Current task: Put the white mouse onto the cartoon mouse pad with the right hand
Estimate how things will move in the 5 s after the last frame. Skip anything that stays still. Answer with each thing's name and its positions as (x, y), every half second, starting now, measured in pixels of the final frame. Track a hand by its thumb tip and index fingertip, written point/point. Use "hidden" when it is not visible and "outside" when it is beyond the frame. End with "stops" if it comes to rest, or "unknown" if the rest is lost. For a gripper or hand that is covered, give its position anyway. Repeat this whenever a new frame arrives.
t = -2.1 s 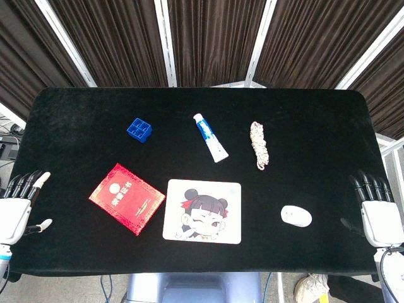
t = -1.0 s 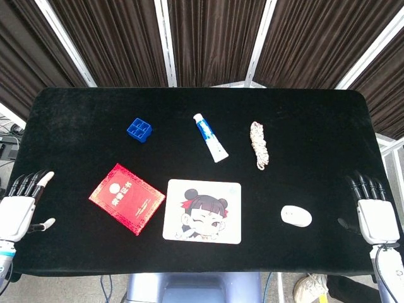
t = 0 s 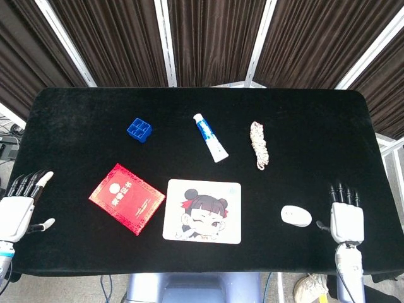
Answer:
white computer mouse: (296, 216) (296, 216) (296, 216) (296, 216) (297, 215) (301, 210) (305, 205) (308, 204) (312, 202) (320, 202) (325, 203)
right robot hand: (317, 222)/(331, 186) (301, 228)/(314, 193) (284, 231)/(294, 194) (286, 228)/(295, 193) (289, 224)/(299, 190) (293, 218)/(304, 186) (297, 212)/(308, 180) (297, 207)/(308, 175) (301, 202)/(312, 170) (309, 198)/(321, 166) (314, 196)/(327, 164)

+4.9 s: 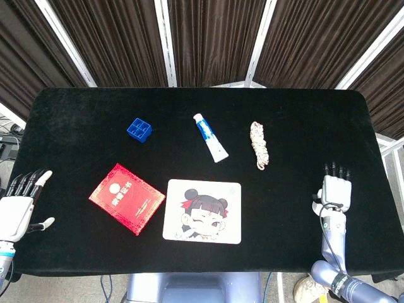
right robot hand: (313, 196)/(326, 164) (318, 196)/(331, 164) (326, 196)/(340, 164) (331, 187)/(344, 150) (332, 196)/(330, 161) (339, 209)/(332, 176) (338, 217)/(328, 187) (339, 219)/(327, 190) (335, 220)/(321, 192) (335, 220)/(323, 193) (333, 219)/(322, 195)

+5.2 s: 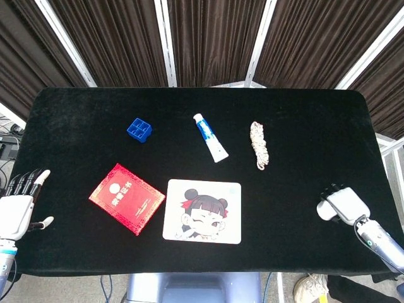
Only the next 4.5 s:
white computer mouse: (330, 207) (326, 203) (301, 195) (265, 196) (233, 202) (210, 208) (203, 211) stops
left robot hand: (52, 218)/(49, 171) (52, 218)/(49, 171) (53, 218)/(50, 171) (53, 219)/(50, 172) (51, 221)/(47, 173) (48, 222)/(44, 174) stops
right robot hand: (333, 219)/(321, 196) (328, 215)/(317, 193) (305, 207)/(291, 187) (269, 207)/(253, 190) (237, 214)/(220, 199) (216, 221)/(197, 206) (210, 224)/(189, 209) (210, 225)/(189, 208) (213, 224)/(194, 203) (261, 193)/(251, 172)

